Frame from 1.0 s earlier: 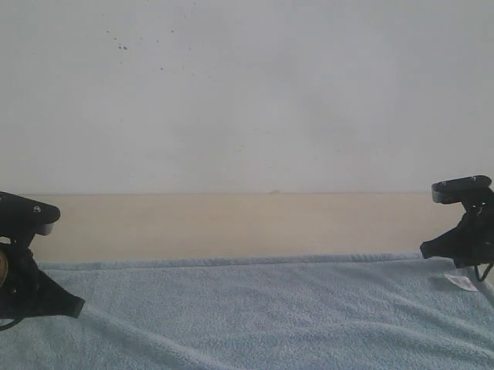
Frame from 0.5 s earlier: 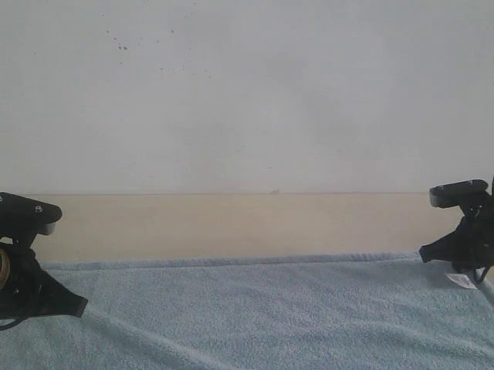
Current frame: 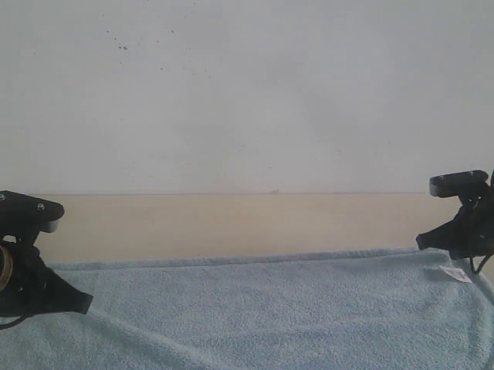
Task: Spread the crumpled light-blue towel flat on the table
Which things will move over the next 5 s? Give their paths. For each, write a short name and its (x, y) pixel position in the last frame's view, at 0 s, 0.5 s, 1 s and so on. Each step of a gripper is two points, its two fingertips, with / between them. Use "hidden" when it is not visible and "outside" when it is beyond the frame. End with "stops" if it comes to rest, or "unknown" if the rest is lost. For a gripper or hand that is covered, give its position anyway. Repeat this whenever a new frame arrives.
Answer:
robot's left gripper: (49, 295)/(52, 296) (59, 258)/(62, 259) outside stops
robot's right gripper: (454, 253)/(454, 253) outside outside (484, 256)/(484, 256) (483, 256)/(483, 256) outside outside outside outside outside outside

